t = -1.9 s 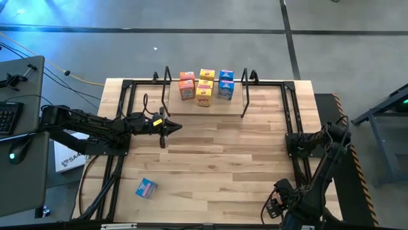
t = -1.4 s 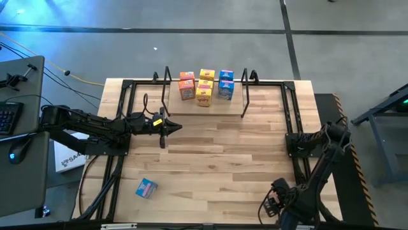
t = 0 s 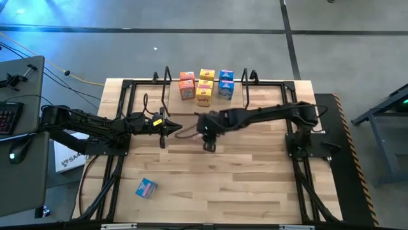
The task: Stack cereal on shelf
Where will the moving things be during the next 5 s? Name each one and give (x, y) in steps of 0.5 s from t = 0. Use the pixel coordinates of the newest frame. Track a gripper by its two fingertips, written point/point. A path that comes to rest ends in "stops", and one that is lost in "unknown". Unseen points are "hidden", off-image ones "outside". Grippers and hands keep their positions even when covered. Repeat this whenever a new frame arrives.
orange cereal box: hidden hidden hidden (191, 131) (191, 131) (191, 131) (192, 131) (190, 127) (186, 107) (187, 99) (186, 98)
robot's left gripper: (183, 127)/(183, 127) (182, 127)/(183, 127) (182, 127)/(182, 128) (183, 129)/(183, 129) (186, 126)/(186, 131) (192, 123)/(191, 135) (191, 123)/(191, 134) (190, 125)/(189, 132) (185, 101)/(185, 108) (185, 92)/(186, 99) (184, 88)/(184, 97)
robot's right gripper: (203, 139)/(204, 133) (195, 133)/(195, 127) (189, 134)/(190, 123) (202, 132)/(203, 131) (215, 130)/(215, 129) (218, 132)/(218, 131) stops

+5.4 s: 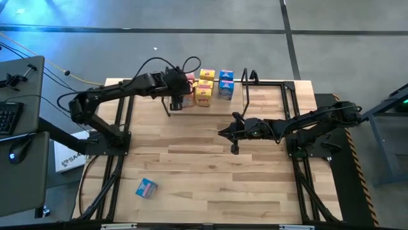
blue cereal box: (147, 188) (147, 188) (147, 188) (147, 188) hidden hidden hidden hidden (196, 132) stops
robot's left gripper: (184, 85)/(184, 94) (185, 110)/(185, 116) (176, 142)/(176, 142) (150, 176)/(156, 181) (138, 187)/(149, 192) (138, 186)/(149, 191) (149, 178)/(153, 181) (176, 146)/(178, 150) (191, 126)/(192, 130) (193, 127)/(194, 131) (193, 127)/(194, 134)

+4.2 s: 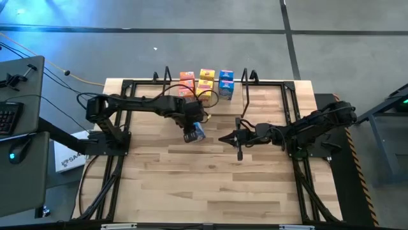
blue cereal box: (196, 132) (196, 133) (196, 133) (196, 133) (196, 133) (196, 133) (202, 126) (209, 117) (217, 108) (223, 101) (224, 98)
robot's left gripper: (193, 126)/(194, 130) (193, 127)/(194, 131) (192, 127)/(194, 135) (193, 123)/(194, 132) (188, 138)/(188, 142) (178, 135)/(178, 137) stops
robot's right gripper: (219, 140)/(219, 140) (218, 137)/(218, 137) (218, 135)/(218, 135) (218, 130)/(218, 130) (209, 137)/(209, 128) (196, 135)/(197, 123) (196, 136)/(196, 125) (196, 132)/(196, 128) (219, 106)/(219, 102) (223, 99)/(224, 95) (222, 99)/(223, 95)

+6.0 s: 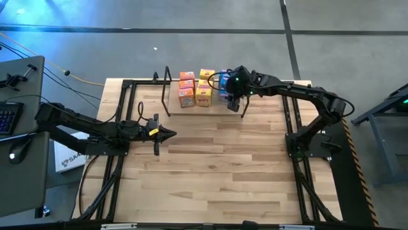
robot's left gripper: (177, 134)/(177, 134) (177, 134)/(177, 134) (177, 131)/(177, 131) (177, 129)/(177, 129) (175, 124)/(175, 124) (171, 119)/(171, 119) (167, 112)/(167, 112) (165, 113)/(165, 113) (159, 112)/(159, 112) stops
robot's right gripper: (225, 97)/(227, 91) (229, 96)/(231, 88) (234, 94)/(234, 94) (231, 95)/(232, 95) (230, 109)/(230, 109) (248, 116)/(248, 116) (258, 113)/(258, 113) stops

